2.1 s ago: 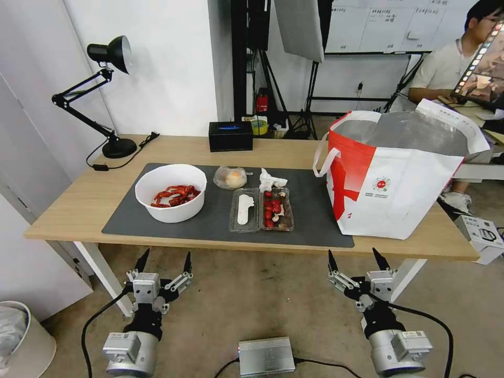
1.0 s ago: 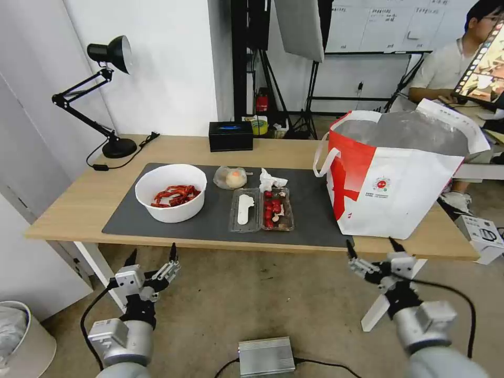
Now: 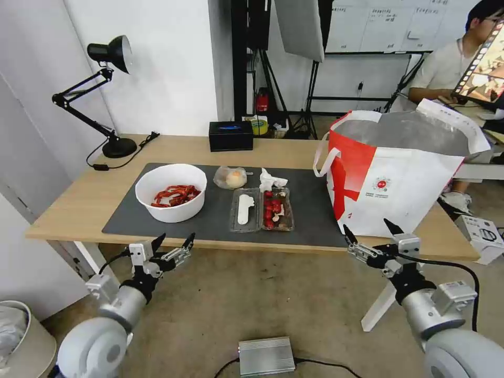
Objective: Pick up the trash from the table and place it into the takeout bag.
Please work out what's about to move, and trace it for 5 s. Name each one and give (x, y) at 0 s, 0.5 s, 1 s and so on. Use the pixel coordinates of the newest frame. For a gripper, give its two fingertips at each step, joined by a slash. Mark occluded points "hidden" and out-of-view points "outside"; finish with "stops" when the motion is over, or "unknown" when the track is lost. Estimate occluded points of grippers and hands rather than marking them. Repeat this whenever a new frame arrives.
robot's left gripper: (164, 236)/(194, 234) (186, 220)/(209, 213) (228, 229)/(249, 218) (245, 230)/(265, 213) (247, 234)/(265, 213) (251, 236)/(270, 215) (252, 233)/(270, 211) (254, 234)/(272, 213) (252, 234)/(271, 214) (250, 230)/(269, 210) (251, 222)/(271, 205)
robot's right gripper: (386, 222)/(345, 227) (387, 220)/(347, 226) (394, 223)/(353, 227) (398, 224)/(357, 227) (399, 226)/(359, 228) (400, 227)/(359, 229) (400, 229)/(360, 230) (403, 230)/(363, 231) (403, 232)/(363, 232) stops

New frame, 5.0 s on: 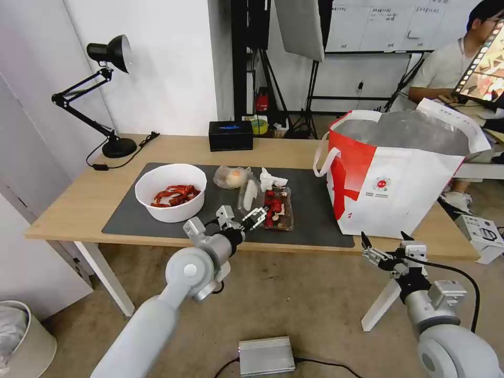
clear plastic clamshell box with food scraps: (266, 205) (275, 204) stops
robot's left gripper: (251, 222)/(271, 205) (258, 217)/(278, 202) (267, 219)/(290, 211) (261, 207)/(278, 208) (268, 206)/(270, 207) (275, 206)/(275, 206) (275, 209)/(276, 209) (276, 209)/(276, 209) (277, 206)/(278, 206) (278, 208)/(278, 208) (278, 211)/(278, 212)
robot's right gripper: (403, 234)/(363, 234) (402, 236)/(362, 236) (401, 237)/(361, 236) (376, 231)/(342, 228) (359, 216)/(332, 207) (341, 216)/(322, 200) (321, 211)/(305, 194) (312, 210)/(297, 192) (300, 210)/(285, 192) (294, 210)/(279, 192) (292, 210)/(277, 191)

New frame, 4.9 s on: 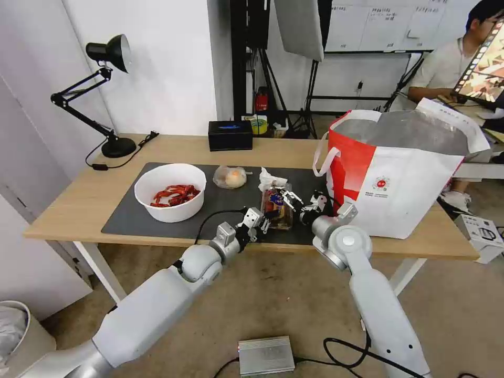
clear plastic clamshell box with food scraps: (276, 207) (276, 207) (276, 207) (274, 207) (272, 207) (272, 202) (283, 188) (311, 156) (360, 119) (398, 107) (408, 114)
robot's left gripper: (277, 211)/(277, 211) (278, 212)/(278, 212) (279, 212)/(279, 213) (276, 205)/(278, 206) (246, 192)/(263, 202) (210, 202)/(239, 216) (205, 216)/(234, 229) (197, 226)/(227, 239) (196, 232)/(225, 245) (195, 234)/(224, 248) (197, 236)/(227, 250)
robot's right gripper: (292, 210)/(277, 192) (290, 210)/(276, 194) (285, 208)/(280, 201) (283, 204)/(283, 204) (281, 202)/(281, 202) (278, 195)/(278, 195) (287, 183)/(287, 183) (312, 152)/(311, 152) (377, 104)/(377, 104) (418, 97)/(418, 97) (436, 100)/(436, 100)

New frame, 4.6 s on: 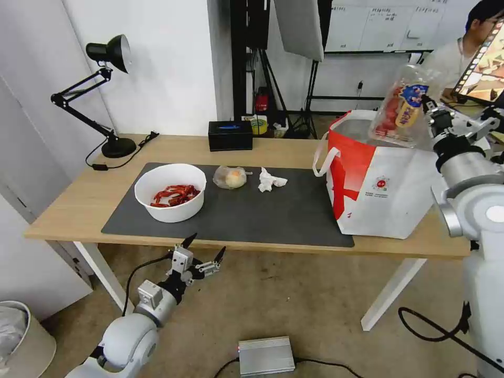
clear plastic clamshell box with food scraps: (406, 106) (408, 116) (411, 126) hidden hidden hidden hidden hidden hidden hidden hidden
robot's left gripper: (195, 235)/(225, 248) (197, 237)/(227, 250) (197, 238)/(227, 252) (198, 241)/(228, 255) (197, 243)/(228, 257) (193, 242)/(224, 255) (188, 243)/(220, 255) (186, 244)/(219, 253) (178, 242)/(212, 249) (171, 240)/(205, 245) (167, 239)/(201, 242)
robot's right gripper: (423, 98)/(423, 98) (438, 104)/(438, 103) (434, 122)/(434, 122) (429, 132)/(429, 125) (426, 143)/(427, 116) (420, 114)/(416, 86) (387, 129)/(367, 113) (366, 181)/(333, 174) (371, 207)/(335, 204) (360, 232)/(325, 229) (354, 233)/(319, 231)

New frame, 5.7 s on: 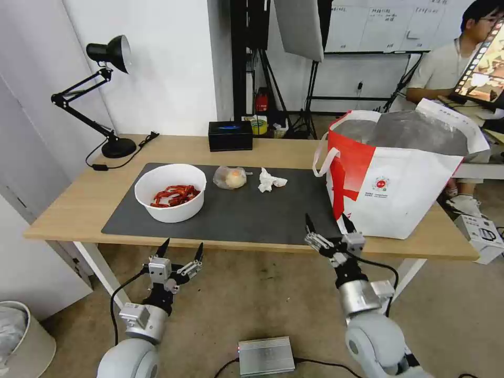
robot's left gripper: (168, 240)/(202, 244) (177, 241)/(212, 247) (179, 244)/(213, 249) (181, 248)/(216, 252) (182, 249)/(216, 253) (181, 248)/(215, 253) (183, 249)/(217, 254) (184, 250)/(218, 254) (188, 251)/(222, 256) stops
robot's right gripper: (344, 218)/(309, 219) (329, 191)/(295, 192) (312, 170)/(280, 171) (306, 158)/(277, 156) (292, 161)/(265, 159) (288, 166)/(261, 164) (290, 174)/(264, 174) (289, 177)/(263, 177) (283, 179)/(267, 178) (276, 180)/(274, 180) (276, 179)/(276, 179)

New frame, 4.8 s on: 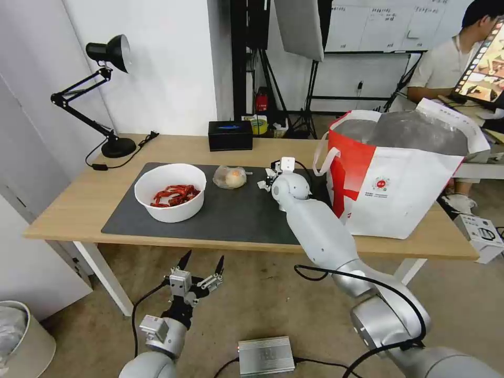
crumpled white tissue: (269, 180) (270, 178) (278, 171) (295, 162) (338, 140) (388, 114) (420, 105) (417, 125) hidden hidden hidden
robot's left gripper: (190, 252)/(223, 257) (191, 252)/(225, 257) (193, 253)/(226, 258) (197, 255)/(230, 261) (199, 256)/(232, 261) (201, 256)/(234, 263) (201, 256)/(234, 262) (201, 256)/(234, 262) (206, 256)/(238, 263) stops
robot's right gripper: (275, 180)/(275, 180) (277, 175)/(276, 175) (276, 166)/(276, 166) (292, 156)/(292, 156) (346, 121)/(346, 121) (432, 83)/(431, 83) (436, 100)/(436, 100) (434, 112)/(434, 112) (435, 128)/(415, 122) (432, 117)/(398, 102) (387, 104)/(353, 100)

